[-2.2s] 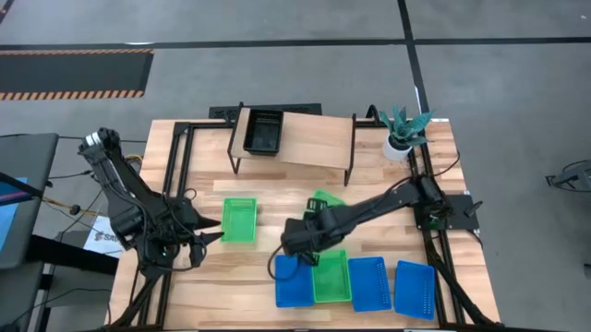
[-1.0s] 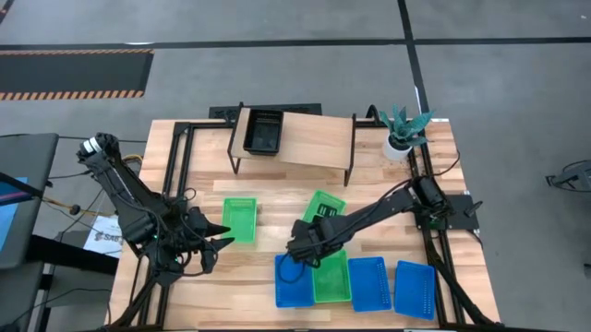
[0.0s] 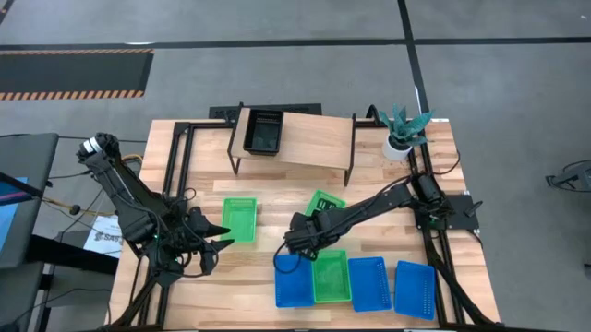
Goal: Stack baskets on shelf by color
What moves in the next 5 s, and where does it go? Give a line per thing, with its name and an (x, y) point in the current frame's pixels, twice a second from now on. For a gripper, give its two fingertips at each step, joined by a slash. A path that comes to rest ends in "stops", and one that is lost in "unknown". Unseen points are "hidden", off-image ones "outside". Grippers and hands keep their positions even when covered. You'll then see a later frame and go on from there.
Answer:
green plastic basket: (322, 213) (322, 211) (325, 207) (306, 210) (310, 153) (310, 128) (304, 129) stops
robot's left gripper: (231, 231)/(234, 240) (230, 232)/(233, 242) (230, 235)/(233, 245) (229, 234)/(231, 245) (222, 221)/(223, 231) (221, 217)/(223, 227) (219, 213)/(221, 223) (218, 212)/(220, 222) (217, 213)/(220, 223) (218, 216)/(219, 227) (221, 227)/(222, 238)
robot's right gripper: (311, 233)/(315, 221) (312, 233)/(317, 222) (315, 227)/(315, 227) (302, 232)/(302, 232) (308, 171)/(308, 171) (305, 142)/(305, 142) (298, 148)/(298, 147) (296, 153)/(297, 148) (300, 174)/(304, 159) (318, 265)/(321, 250) (329, 308)/(331, 292)

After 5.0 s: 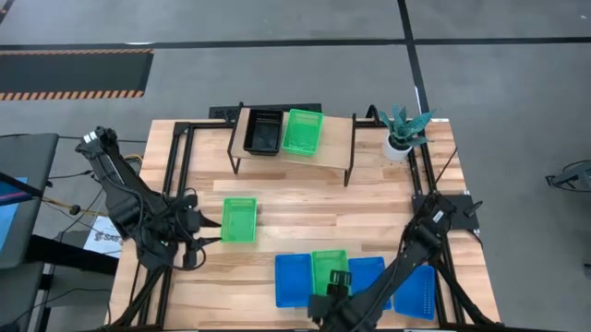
green plastic basket: (331, 276) (331, 276) (331, 276) (331, 276) (332, 275) (334, 260) (319, 202) (310, 127) (305, 115) (307, 120) (311, 125)
robot's right gripper: (329, 308)/(331, 292) (328, 307)/(330, 291) (326, 309)/(328, 293) (328, 306)/(330, 291) (329, 303)/(330, 289) (335, 295)/(336, 295) (315, 242)/(315, 242) (304, 144)/(304, 144) (304, 137)/(304, 136) (303, 144)/(304, 143) (311, 147)/(311, 145)

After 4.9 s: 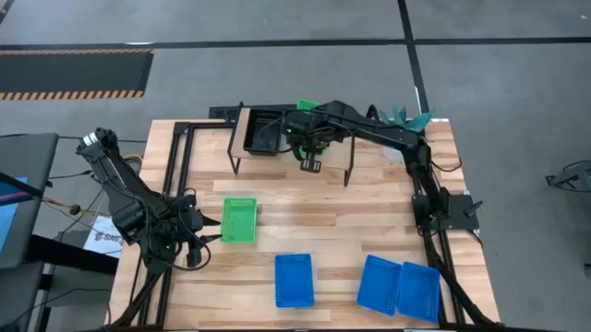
green plastic basket: (309, 133) (309, 132) (308, 132) (306, 132) (297, 131) (293, 130) stops
green plastic basket: (311, 125) (310, 126) (309, 128) (306, 130) (297, 129) stops
robot's right gripper: (310, 146)/(310, 145) (311, 149)/(311, 143) (323, 139)/(326, 131) (337, 138)/(340, 131) (319, 139)/(321, 132) (310, 140)/(312, 133) (293, 183)/(295, 176) (252, 252)/(250, 238) (241, 250)/(240, 237) (246, 241)/(245, 236) (254, 244)/(254, 244)

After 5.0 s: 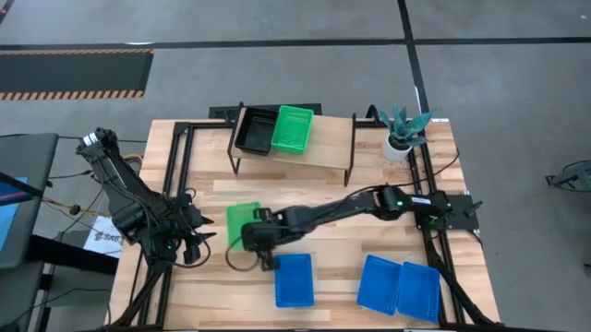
green plastic basket: (245, 226) (280, 165) (294, 114) (294, 113) (294, 116) (295, 117) (294, 119) (293, 125) stops
robot's right gripper: (254, 244)/(254, 244) (283, 198)/(283, 198) (294, 139)/(294, 138) (296, 138)/(296, 137) (296, 142)/(297, 141) (297, 141)/(297, 139) (297, 140)/(297, 137) (296, 142)/(297, 137) (295, 152)/(297, 142) (297, 178)/(299, 169) (353, 270)/(357, 258)

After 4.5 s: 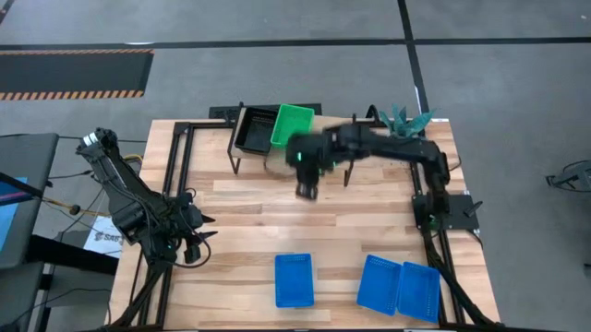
blue plastic basket: (380, 285) (380, 285) (380, 285) (379, 284) (379, 282) (334, 244) (319, 149) (330, 124) (344, 119) (337, 128) (335, 133)
robot's right gripper: (297, 178)/(299, 169) (353, 270)/(357, 258) (373, 314)/(380, 299) (371, 311)/(377, 296) (375, 301)/(376, 298) (342, 284)/(343, 283) (311, 168)/(311, 168) (318, 152)/(318, 151) (340, 146)/(340, 145) (335, 153)/(335, 152) (333, 156)/(334, 151)

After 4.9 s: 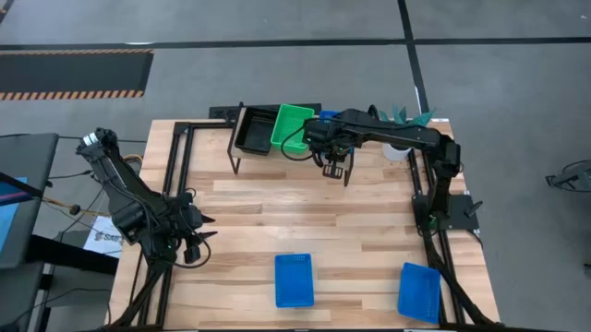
blue plastic basket: (418, 292) (418, 292) (418, 292) (418, 292) (407, 288) (389, 280) (370, 239) (350, 149) (339, 112) (334, 114) (333, 118)
robot's right gripper: (334, 155)/(335, 152) (330, 162)/(334, 151) (364, 244)/(370, 231) (401, 318)/(409, 305) (414, 321)/(421, 308) (406, 311)/(406, 310) (362, 266)/(362, 266) (335, 165)/(335, 165) (340, 138)/(340, 138) (334, 139)/(334, 138) (333, 139)/(333, 138)

